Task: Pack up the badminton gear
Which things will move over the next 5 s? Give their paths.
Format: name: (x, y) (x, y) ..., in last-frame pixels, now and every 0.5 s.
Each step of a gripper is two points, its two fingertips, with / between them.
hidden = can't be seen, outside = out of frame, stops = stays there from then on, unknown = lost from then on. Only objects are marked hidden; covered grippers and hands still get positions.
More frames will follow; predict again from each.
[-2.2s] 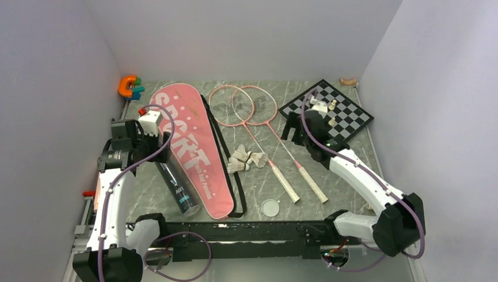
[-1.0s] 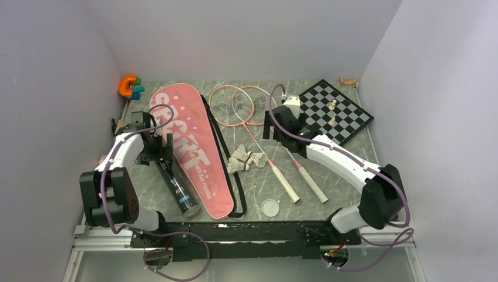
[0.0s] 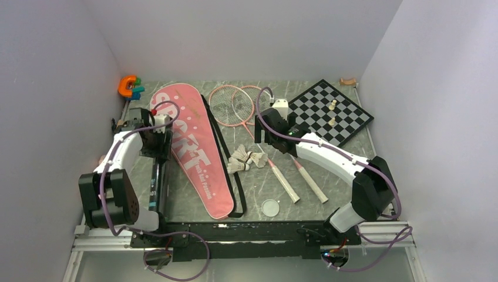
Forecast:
black shuttlecock tube: (160, 178) (173, 170) (173, 178) (177, 177) (178, 176) (181, 171) (186, 167) (191, 171) (197, 177) (203, 174) (203, 171)
white shuttlecock: (258, 159) (258, 159) (258, 159) (258, 159) (258, 159) (258, 159) (257, 159) (259, 156) (263, 149) (263, 156) (253, 160)
robot's left gripper: (156, 156)/(170, 158) (181, 149)/(192, 159) (183, 161)/(191, 174) (181, 160)/(190, 178) (170, 170)/(178, 185) (168, 167)/(176, 180) (166, 174)/(174, 188) (169, 174)/(174, 190) (177, 176)/(179, 192) (182, 171)/(184, 187) (183, 168)/(185, 185)
robot's right gripper: (261, 135)/(284, 135) (266, 135)/(290, 136) (271, 141)/(295, 144) (271, 141)/(294, 145) (267, 151)/(288, 156) (261, 155)/(278, 166) (259, 149)/(269, 160) (259, 152)/(263, 157) (266, 146)/(266, 146) (269, 153)/(269, 153) (251, 160)/(251, 159)

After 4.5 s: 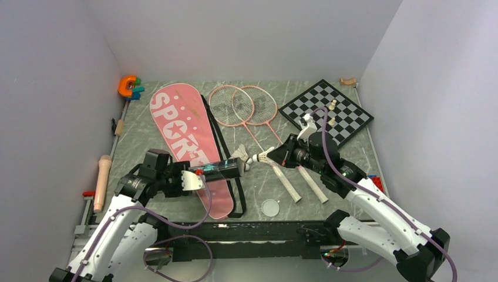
black shuttlecock tube: (203, 173) (203, 171) (203, 170) (204, 169) (205, 169) (205, 168) (199, 167) (192, 167) (191, 172) (191, 176) (191, 176)
white shuttlecock: (262, 157) (252, 160) (245, 161) (242, 160) (241, 159) (238, 158) hidden hidden hidden hidden hidden
robot's left gripper: (183, 170)/(184, 187) (183, 168)/(185, 185) (185, 165)/(187, 182) (187, 167)/(190, 184) (188, 168)/(191, 184) (189, 167)/(192, 184) (189, 169)/(192, 186) (173, 171)/(179, 186) (171, 177)/(176, 193) stops
robot's right gripper: (268, 154)/(268, 154) (249, 160)/(250, 159) (240, 159)/(241, 159) (241, 156)/(249, 154) (252, 157)/(262, 155) (244, 157)/(255, 156) (239, 153)/(253, 152) (251, 136)/(268, 140) (234, 138)/(250, 140) (237, 142)/(250, 143) (239, 144)/(247, 144)

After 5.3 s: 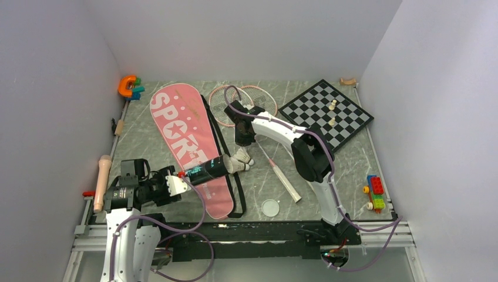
black shuttlecock tube: (191, 176) (192, 175) (192, 170) (190, 168) (190, 166) (190, 166) (190, 166) (189, 167) (189, 167) (193, 175) (194, 180)
white shuttlecock: (244, 156) (245, 144) (254, 130) (247, 121) (232, 127) (227, 137) (226, 139) hidden hidden hidden hidden
robot's left gripper: (173, 177)/(177, 193) (173, 176)/(177, 192) (179, 170)/(184, 185) (180, 169)/(185, 184) (180, 167)/(186, 182) (181, 166)/(186, 182) (181, 167)/(186, 183) (181, 168)/(186, 183) (181, 168)/(185, 184) (181, 175)/(186, 191) (179, 179)/(184, 195)
robot's right gripper: (243, 146)/(244, 146) (249, 134)/(250, 134) (270, 123)/(270, 123) (252, 112)/(252, 112) (240, 116)/(240, 116) (236, 128)/(240, 131) (235, 131)/(244, 135) (229, 141)/(239, 143) (216, 147)/(229, 148) (251, 128)/(266, 131) (237, 163)/(254, 163)

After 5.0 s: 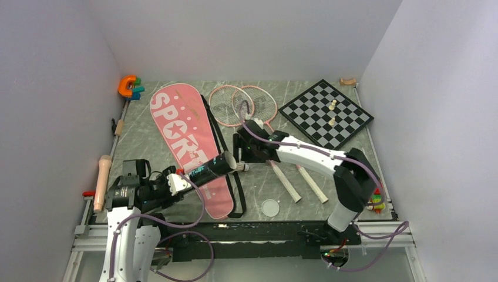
white shuttlecock: (237, 166) (239, 167) (242, 167) (251, 152) (265, 130) (244, 136) (233, 140) (229, 144) (227, 146) (227, 146) hidden
robot's left gripper: (179, 180)/(183, 196) (179, 186)/(183, 202) (180, 186)/(183, 202) (180, 185)/(184, 201) (182, 178)/(186, 194) (182, 175)/(187, 191) (182, 173)/(187, 188) stops
robot's right gripper: (234, 160)/(251, 160) (228, 160)/(241, 159) (238, 159)/(241, 158) (249, 140)/(249, 140) (273, 121)/(273, 121) (251, 128)/(251, 128) (246, 133)/(246, 133) (234, 139)/(234, 140) (233, 140)/(241, 142) (231, 146)/(239, 146) (222, 151)/(233, 150)

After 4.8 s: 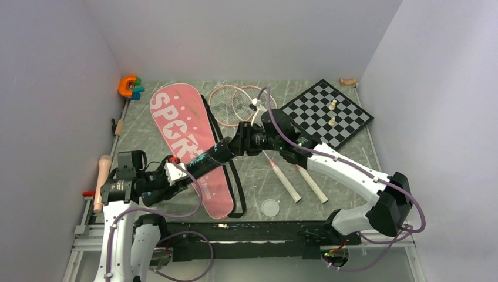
black shuttlecock tube: (191, 171) (194, 173) (195, 174) (196, 177) (196, 180) (196, 182) stops
round translucent tube lid: (270, 207) (270, 207) (270, 207) hidden hidden hidden hidden (242, 171) (241, 172) stops
robot's left gripper: (182, 170)/(188, 186) (182, 172)/(187, 188) (183, 176)/(187, 191) (181, 180)/(184, 196) (180, 182)/(183, 198) (181, 180)/(184, 196) (187, 179)/(188, 196) stops
robot's right gripper: (225, 151)/(233, 150) (237, 139)/(251, 141) (264, 172)/(278, 172) (258, 203)/(270, 199) (258, 210)/(266, 208) (262, 205)/(262, 205) (262, 168)/(263, 168) (245, 171)/(245, 171) (240, 175)/(240, 175) stops

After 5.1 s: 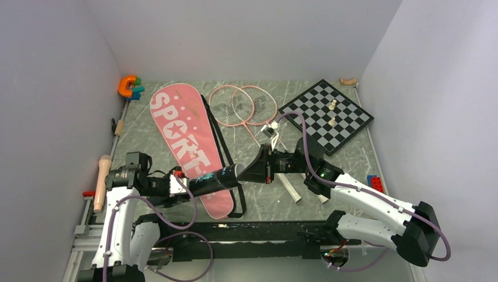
round translucent tube lid: (240, 175) (240, 175) (239, 176) (239, 178) (236, 181) (237, 180) (243, 179) (248, 177) (252, 174) (252, 173) (245, 172)
robot's right gripper: (237, 177)/(237, 177) (237, 178)/(237, 178) (235, 180)/(234, 179) (238, 180)/(234, 180) (232, 179)/(230, 180) (235, 178)/(231, 178) (242, 174)/(237, 174) (247, 173)/(243, 173) (256, 169)/(254, 166) (255, 166)/(255, 166) (244, 171)/(244, 171)

